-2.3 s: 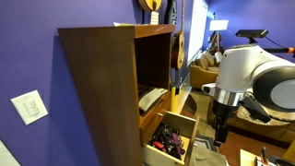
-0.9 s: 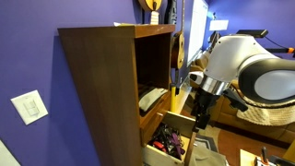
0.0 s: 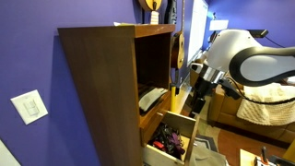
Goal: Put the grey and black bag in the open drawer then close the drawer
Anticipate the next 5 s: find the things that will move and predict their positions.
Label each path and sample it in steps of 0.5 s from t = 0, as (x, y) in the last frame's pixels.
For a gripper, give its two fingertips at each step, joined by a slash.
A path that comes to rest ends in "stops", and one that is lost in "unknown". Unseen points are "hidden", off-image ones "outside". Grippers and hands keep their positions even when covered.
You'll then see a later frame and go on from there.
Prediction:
grey and black bag: (150, 98) (150, 98) (150, 98) (150, 98) (150, 98) (150, 98) (149, 97) (147, 95) (150, 96) (154, 98) (161, 95)
gripper: (191, 106)/(191, 117) (192, 94)/(188, 100) (181, 89)/(175, 93) (172, 89)/(165, 92) (169, 92)/(162, 93) (166, 91)/(158, 91) (161, 93)/(156, 92) (158, 93)/(156, 93) (160, 94)/(159, 94) (167, 92)/(167, 92) (175, 88)/(175, 88)

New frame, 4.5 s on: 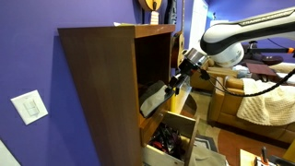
grey and black bag: (155, 98) (162, 96) (175, 101) (178, 109) (182, 117) (185, 124) (184, 129) (183, 134) (182, 138) (179, 139) (178, 138)
gripper: (168, 92)/(167, 92) (176, 88)/(175, 88) (190, 93)/(189, 93) (200, 103)/(199, 103) (202, 109)/(201, 110) (193, 110)/(192, 112) (191, 110)/(187, 114) (195, 117)/(192, 124) (196, 121)/(192, 130) (193, 125)/(190, 132) (190, 126)/(188, 129)

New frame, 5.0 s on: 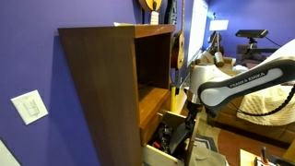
grey and black bag: (178, 138) (171, 133) (166, 132) (170, 138) (173, 141) (173, 140) (173, 140) (170, 139) (166, 138) (159, 136) (153, 135)
wooden drawer: (171, 140) (171, 140) (171, 140) (171, 140) (171, 140) (171, 140) (171, 140) (169, 139) (165, 138) (158, 137) (154, 135)
gripper: (190, 126)/(188, 129) (180, 121)/(179, 122) (176, 121)/(175, 122) (178, 121)/(177, 125) (185, 119)/(183, 128) (194, 121)/(193, 132) (198, 127)/(198, 138) (200, 129)/(199, 141) (192, 125)/(189, 136) (185, 121)/(180, 130) (181, 118)/(174, 127)

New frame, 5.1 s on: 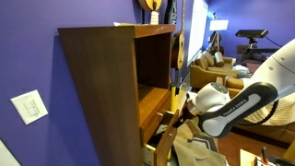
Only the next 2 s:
wooden drawer: (153, 135) (148, 134) (145, 133) stops
gripper: (181, 118)/(174, 127) (176, 117)/(168, 125) (178, 121)/(171, 130) (189, 121)/(183, 130) (202, 108)/(197, 116)

